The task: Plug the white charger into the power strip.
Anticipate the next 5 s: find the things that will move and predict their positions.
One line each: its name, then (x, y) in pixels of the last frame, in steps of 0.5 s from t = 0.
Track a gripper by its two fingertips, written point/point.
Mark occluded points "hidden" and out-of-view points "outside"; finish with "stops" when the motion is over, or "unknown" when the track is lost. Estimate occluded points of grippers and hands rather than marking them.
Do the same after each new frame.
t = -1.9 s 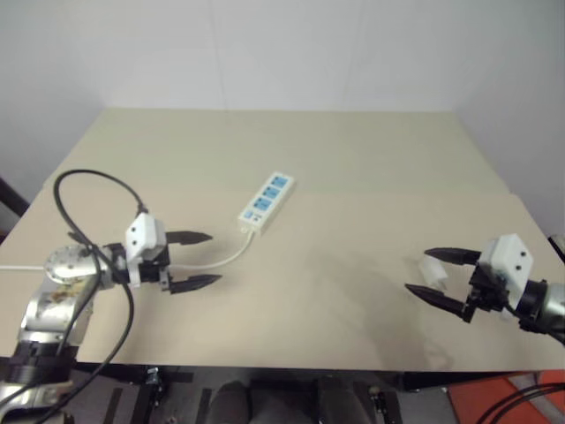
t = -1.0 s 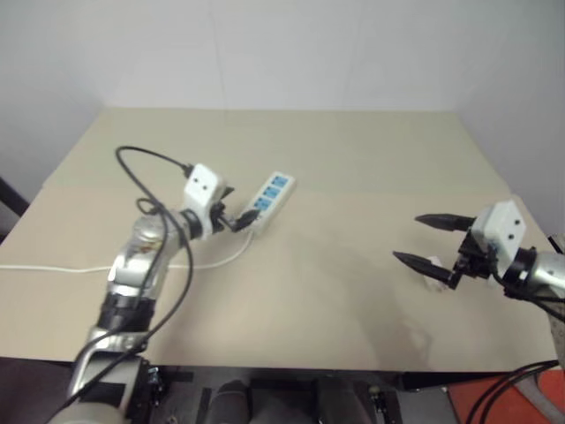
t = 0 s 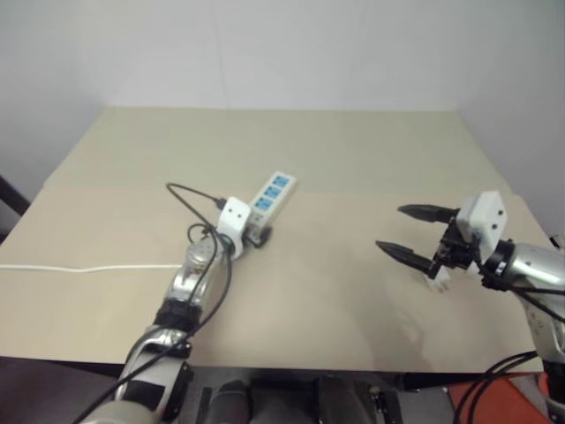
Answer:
white power strip with blue sockets: (267, 201) (277, 214) (286, 226) (296, 245) (304, 274) (306, 282) (306, 283) (306, 283) (306, 283) (306, 283) (304, 278)
white charger: (434, 273) (434, 273) (434, 273) (434, 273) (434, 273) (434, 273) (434, 273) (435, 273) (436, 273) (431, 261) (352, 228)
left gripper: (245, 220)/(271, 230) (250, 224)/(275, 240) (256, 228)/(279, 250) (261, 236)/(281, 266) (270, 257)/(279, 294) (273, 264)/(280, 302) (275, 266)/(282, 304) (275, 267)/(282, 305) (275, 268)/(281, 305) (274, 269)/(280, 306) (272, 262)/(279, 299)
right gripper: (397, 208)/(375, 242) (400, 207)/(377, 240) (404, 205)/(380, 238) (406, 203)/(382, 236) (415, 201)/(390, 234) (446, 198)/(416, 216) (438, 234)/(423, 243) (432, 249)/(422, 257) (431, 257)/(419, 264) (423, 249)/(412, 256) (346, 214)/(337, 226)

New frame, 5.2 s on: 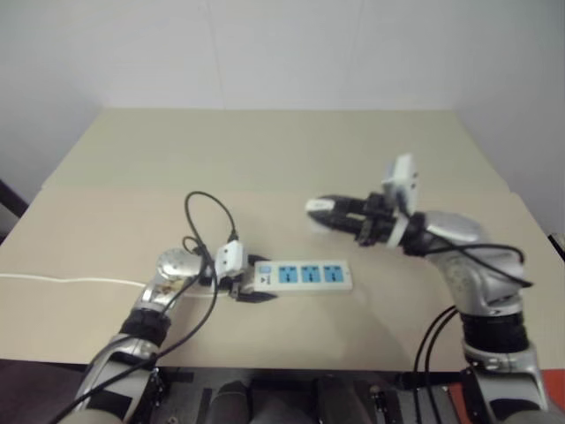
white charger: (320, 216) (286, 250) (281, 254) (281, 251) (281, 254) (284, 256) (286, 258) (283, 259) stops
right gripper: (315, 200)/(307, 214) (281, 236)/(275, 252) (275, 241)/(270, 257) (276, 237)/(270, 253) (275, 240)/(269, 256) (279, 244)/(274, 260) (280, 246)/(275, 263) (277, 248)/(273, 264) (275, 250)/(271, 266) (275, 250)/(271, 267) (275, 251)/(272, 271)

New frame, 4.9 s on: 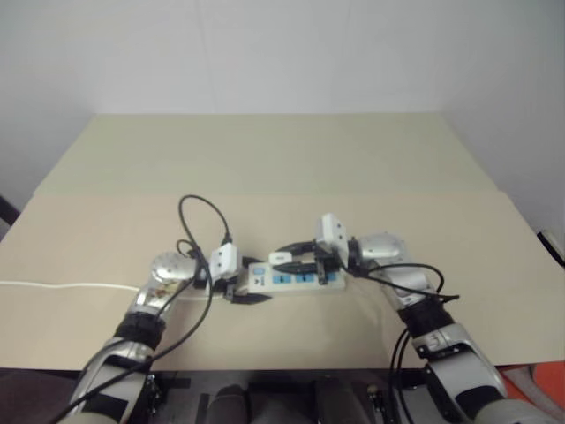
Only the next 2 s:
left gripper: (265, 262)/(272, 298) (267, 263)/(274, 298) (277, 261)/(279, 299) (249, 252)/(245, 291) (195, 241)/(207, 278)
right gripper: (275, 251)/(272, 268) (275, 253)/(273, 284) (318, 242)/(314, 271) (365, 231)/(358, 263) (420, 241)/(402, 266)

